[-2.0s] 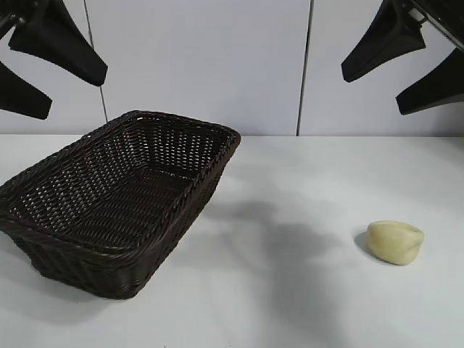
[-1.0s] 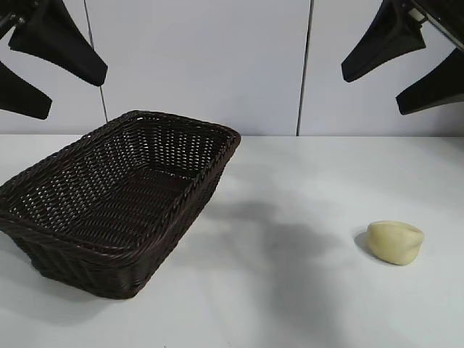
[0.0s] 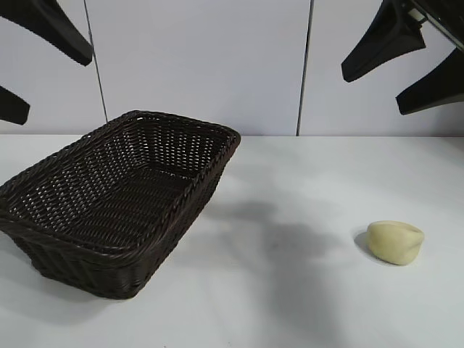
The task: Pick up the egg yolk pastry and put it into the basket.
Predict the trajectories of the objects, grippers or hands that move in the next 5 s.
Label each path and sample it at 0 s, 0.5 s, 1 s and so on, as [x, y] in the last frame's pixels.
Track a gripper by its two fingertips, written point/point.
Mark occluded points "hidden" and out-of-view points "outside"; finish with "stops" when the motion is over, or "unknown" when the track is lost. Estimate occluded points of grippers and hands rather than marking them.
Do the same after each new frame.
dark brown wicker basket: [119, 202] [119, 202] [119, 202] [119, 202] [119, 202] [119, 202] [119, 202] [119, 202] [125, 206] [132, 210] [149, 207]
left gripper: [89, 60]/[25, 119] [22, 91]/[0, 147] [36, 142]/[0, 192] [53, 182]/[0, 235] [62, 205]/[0, 263] [69, 219]/[8, 279] [74, 228]/[16, 289] [75, 225]/[20, 283] [66, 231]/[27, 276] [55, 240]/[35, 267] [55, 225]/[45, 245]

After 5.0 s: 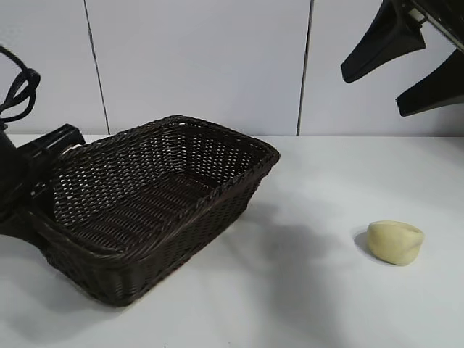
dark brown wicker basket: [149, 207] [153, 182] [161, 192] [175, 208] [180, 222] stops
left gripper: [55, 225]/[45, 245] [49, 198]/[37, 210] [57, 183]/[42, 190] [86, 191]/[71, 196] [98, 204]/[83, 207] [112, 199]/[77, 202] [127, 181]/[57, 190] [92, 135]/[21, 140] [9, 133]/[0, 138] outside outside

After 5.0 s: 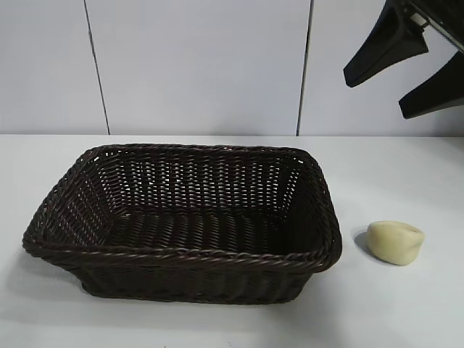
pale yellow egg yolk pastry: [395, 242] [395, 242] [395, 242] [395, 242] [395, 242] [395, 242] [396, 241] [398, 240] [402, 227] [412, 160] [376, 122]
right gripper: [347, 80]/[402, 112] [347, 80]/[402, 112] [347, 81]/[403, 112] [349, 84]/[406, 116] [410, 117]/[460, 141] [404, 168]/[463, 187] [400, 192]/[449, 204] [396, 215]/[433, 221] [396, 217]/[425, 219] [405, 151]/[432, 152] [367, 114]/[397, 115]

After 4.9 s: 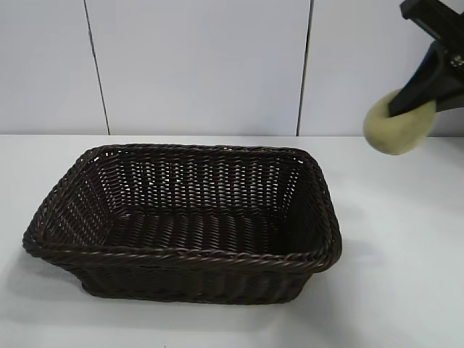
pale yellow egg yolk pastry: [399, 122] [251, 126] [214, 158] [205, 198] [196, 237] stops
right gripper: [390, 113]/[420, 114] [245, 118]/[274, 119] [200, 134]/[240, 141] [179, 153]/[233, 167] [159, 173]/[226, 193] [238, 148]/[306, 163] [317, 124]/[385, 134] [400, 109]/[453, 113] [459, 119]/[463, 123] outside outside

